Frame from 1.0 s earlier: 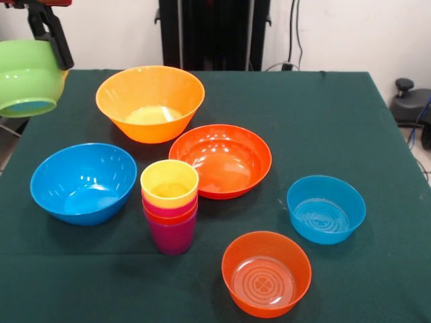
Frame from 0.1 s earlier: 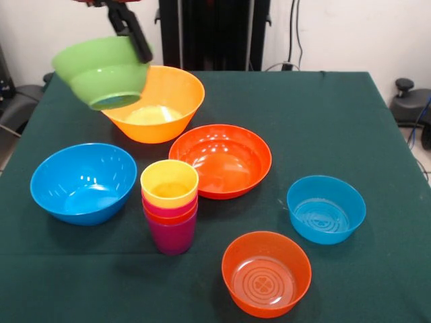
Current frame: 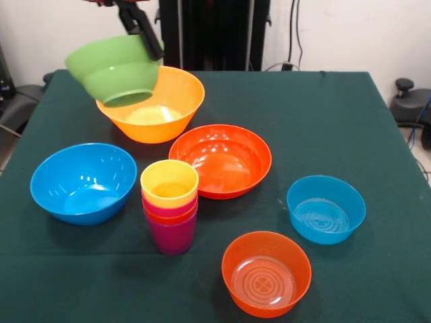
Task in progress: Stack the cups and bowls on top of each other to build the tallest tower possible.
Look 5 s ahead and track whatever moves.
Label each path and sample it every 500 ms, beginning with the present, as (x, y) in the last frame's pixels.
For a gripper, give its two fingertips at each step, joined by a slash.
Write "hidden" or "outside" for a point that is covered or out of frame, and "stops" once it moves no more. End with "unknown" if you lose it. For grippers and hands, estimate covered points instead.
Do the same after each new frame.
green bowl: (115, 69) (139, 66) (170, 68) (183, 67) (180, 70) (192, 89) (196, 103) (176, 101) (155, 108) (144, 126) (142, 138)
gripper: (153, 59)/(153, 59) (175, 54)/(175, 54) (204, 57)/(204, 57) (218, 56)/(218, 56) (206, 60)/(206, 60) (217, 83)/(217, 83) (227, 99)/(227, 99) (197, 96)/(197, 96) (177, 102)/(177, 102) (167, 124)/(167, 124) (169, 133)/(169, 133)

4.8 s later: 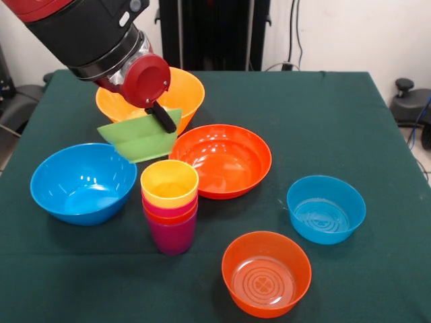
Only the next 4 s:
green bowl: (141, 135) (143, 141) (144, 145) (146, 147) (150, 144) (142, 113) (135, 79) (141, 62) (144, 57)
gripper: (168, 131)/(168, 131) (169, 137)/(169, 137) (167, 144)/(167, 144) (170, 145)/(170, 145) (177, 140)/(177, 140) (169, 107)/(169, 107) (160, 67)/(160, 67) (170, 54)/(170, 54) (165, 43)/(165, 43)

